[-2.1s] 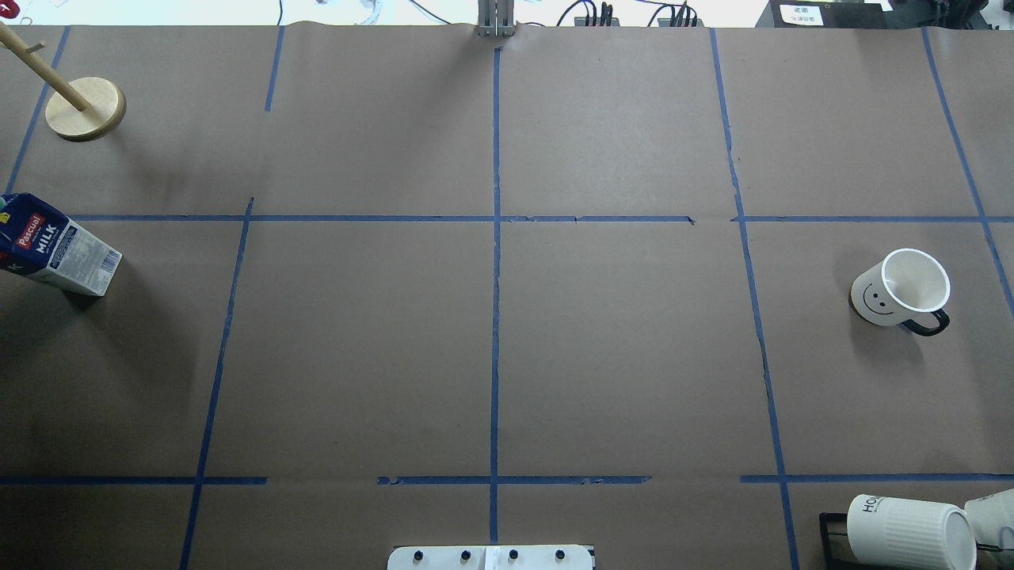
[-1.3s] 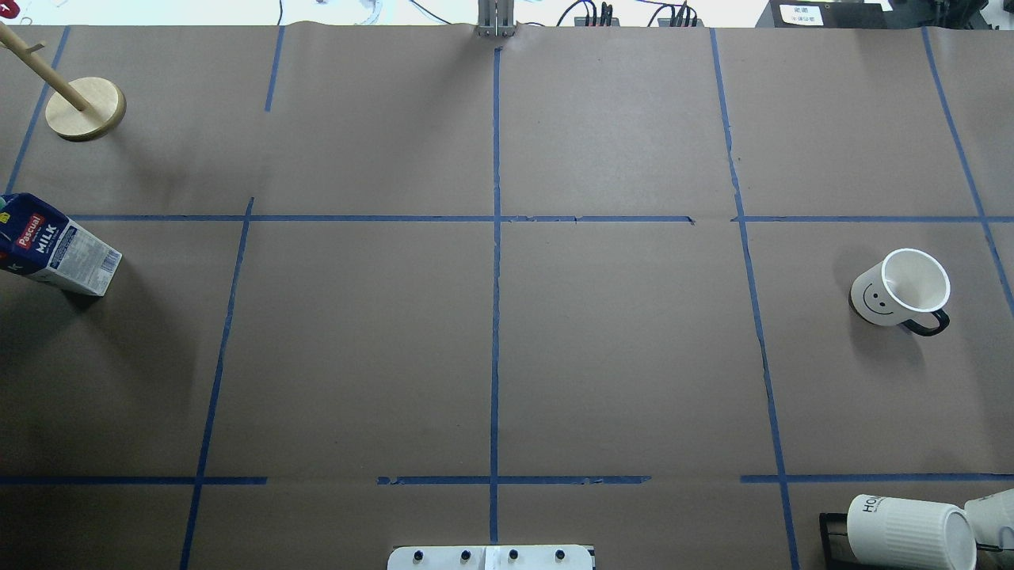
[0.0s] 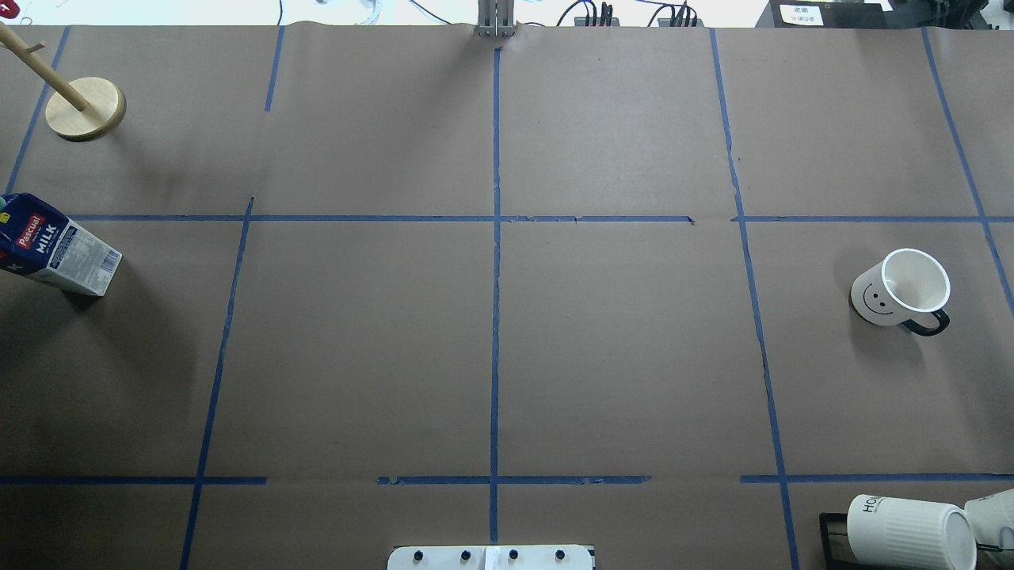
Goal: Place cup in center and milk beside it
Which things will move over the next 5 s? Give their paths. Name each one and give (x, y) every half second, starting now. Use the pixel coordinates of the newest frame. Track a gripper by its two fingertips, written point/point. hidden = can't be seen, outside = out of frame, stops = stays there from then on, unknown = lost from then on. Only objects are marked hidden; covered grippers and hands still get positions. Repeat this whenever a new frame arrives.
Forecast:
white mug with black handle: (900, 290) (900, 290) (900, 290) (900, 290) (900, 290) (900, 290) (889, 272) (878, 253) (810, 225) (654, 207) (545, 214)
robot's right gripper: outside outside (969, 247)/outside (939, 266)/(996, 271) (916, 282)/(972, 285) (906, 282)/(959, 284) (915, 282)/(931, 283) (918, 271)/(922, 271) (862, 222)/(867, 223) (668, 218)/(672, 220) (567, 227)/(570, 229)

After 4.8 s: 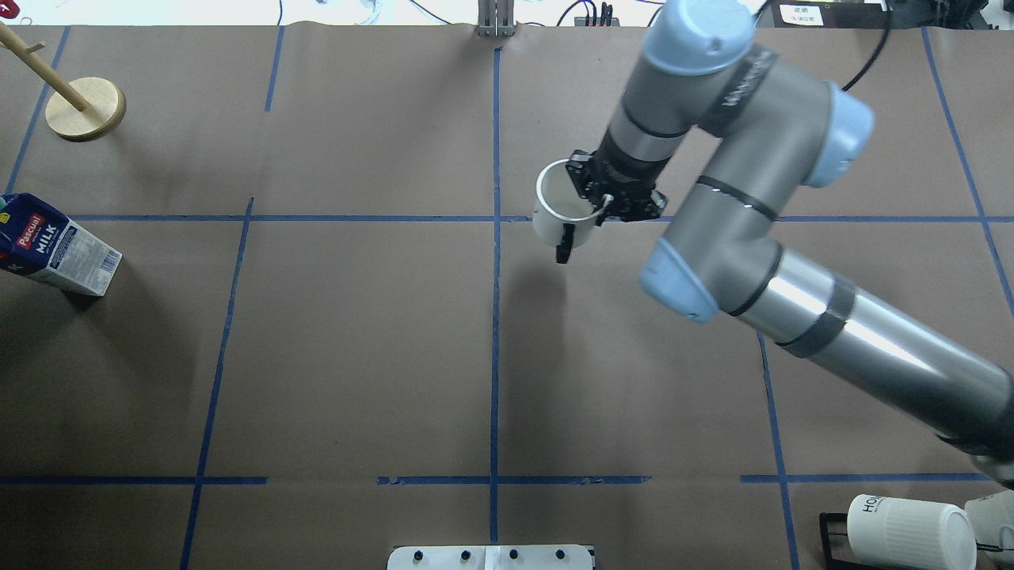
white mug with black handle: (566, 206) (522, 223) (515, 231) (514, 236) (517, 239) stops
robot's left gripper: outside outside outside outside outside outside outside outside outside/(21, 211) outside/(33, 208) outside/(48, 221)
robot's right gripper: (598, 219)/(602, 221) (548, 235)/(551, 238) (541, 244)/(544, 247) (541, 249)/(546, 253) (524, 233)/(566, 263) (533, 220)/(584, 255) (584, 196)/(643, 226) (654, 184)/(718, 208) (720, 179)/(788, 201) (754, 175)/(822, 198) (770, 170)/(838, 193)

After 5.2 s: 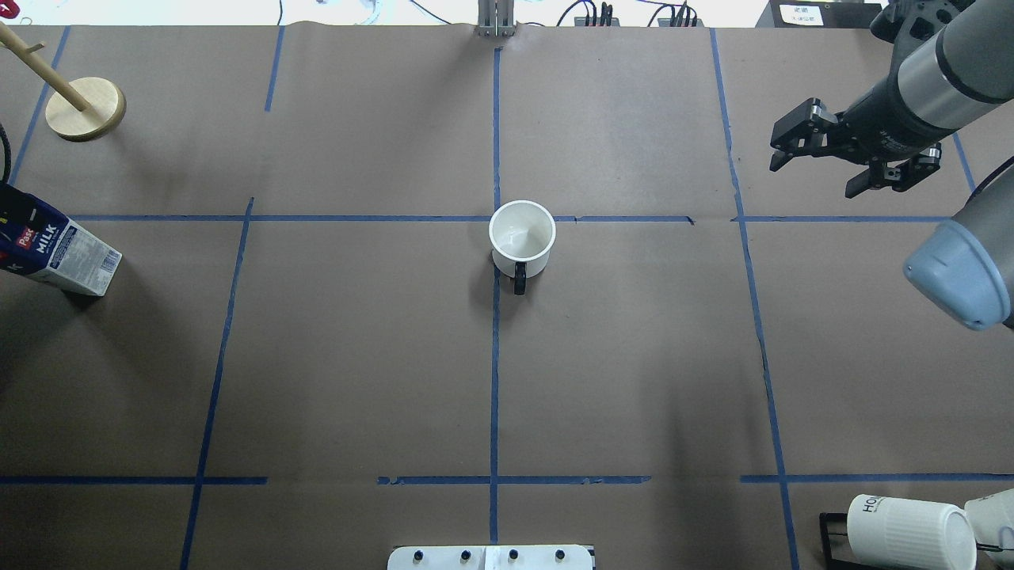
blue and white milk carton: (55, 245) (57, 241) (63, 217) (166, 211) (288, 212) (390, 213) (445, 214) (452, 214) stops
robot's left gripper: outside/(50, 223) (13, 218)/(40, 220) (11, 197)/(40, 200) (101, 159)/(133, 159) (273, 183)/(304, 180) (382, 181)/(411, 177) (428, 190)/(456, 186) (435, 189)/(463, 184) (420, 188)/(477, 179) (416, 185)/(482, 174) (331, 177)/(404, 170)
robot's right gripper: (775, 167)/(844, 191) (785, 160)/(855, 185) (816, 158)/(887, 180) (950, 182)/outside outside outside stops

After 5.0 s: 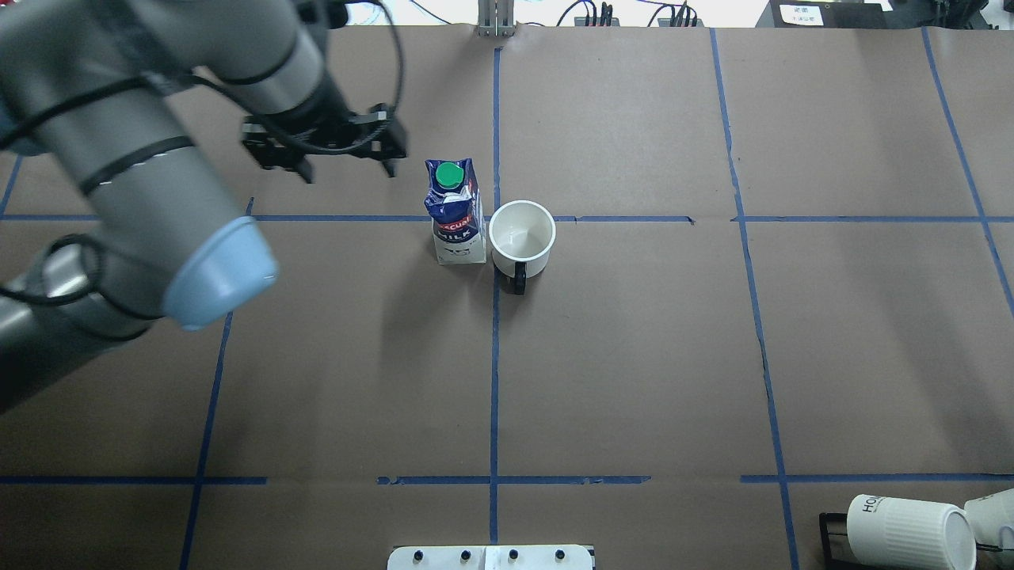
robot's left gripper: (313, 178)/(386, 173) (94, 192)/(166, 200) outside outside outside outside outside stops

